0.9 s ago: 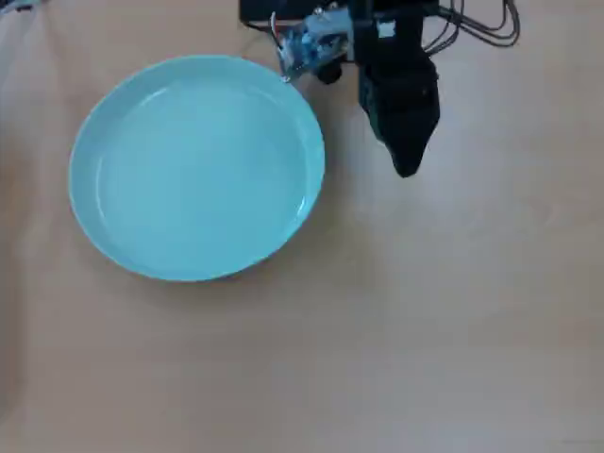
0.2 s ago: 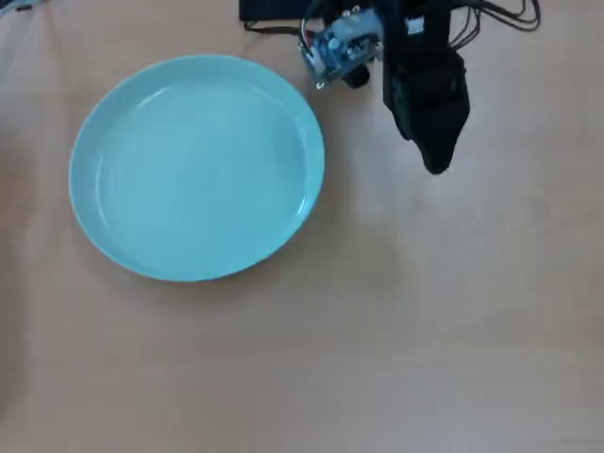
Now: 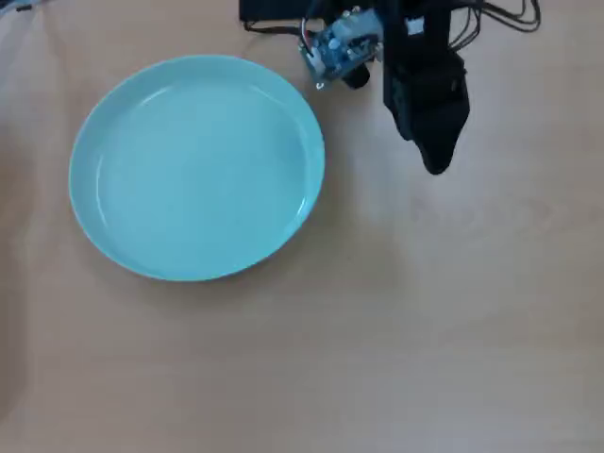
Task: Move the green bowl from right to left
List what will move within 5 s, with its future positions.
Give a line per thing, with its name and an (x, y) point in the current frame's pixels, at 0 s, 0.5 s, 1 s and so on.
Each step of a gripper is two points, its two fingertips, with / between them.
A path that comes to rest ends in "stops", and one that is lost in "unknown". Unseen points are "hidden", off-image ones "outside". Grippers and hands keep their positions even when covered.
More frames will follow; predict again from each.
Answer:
turquoise green shallow bowl: (196, 168) (196, 168) (196, 168) (196, 168) (196, 168) (196, 168) (196, 168) (196, 168) (197, 168) (198, 167) (215, 183)
gripper: (436, 171)/(420, 150) (424, 168)/(415, 146) (364, 115)/(375, 96) (321, 112)/(346, 97) (299, 104)/(330, 95) (289, 104)/(321, 98) (282, 114)/(314, 110) (288, 118)/(308, 115) (292, 123)/(301, 122) (297, 122)/(297, 122) (303, 126)/(303, 126)

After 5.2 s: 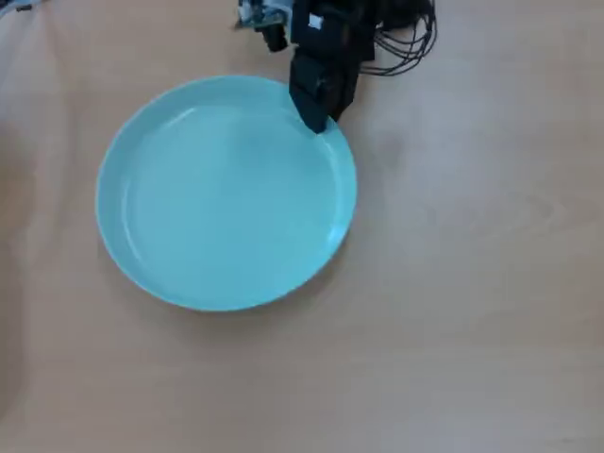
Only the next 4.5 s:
turquoise green shallow bowl: (226, 193) (291, 221) (372, 232) (432, 236) (491, 217) (528, 200) (542, 193) stops
gripper: (316, 131)/(316, 131) (355, 139)/(355, 139) (397, 136)/(397, 136) (431, 135)/(431, 135) (461, 120)/(461, 120) (486, 108)/(486, 108) (492, 104)/(492, 104) (490, 106)/(490, 106) (518, 121)/(490, 104) (513, 122)/(479, 94)

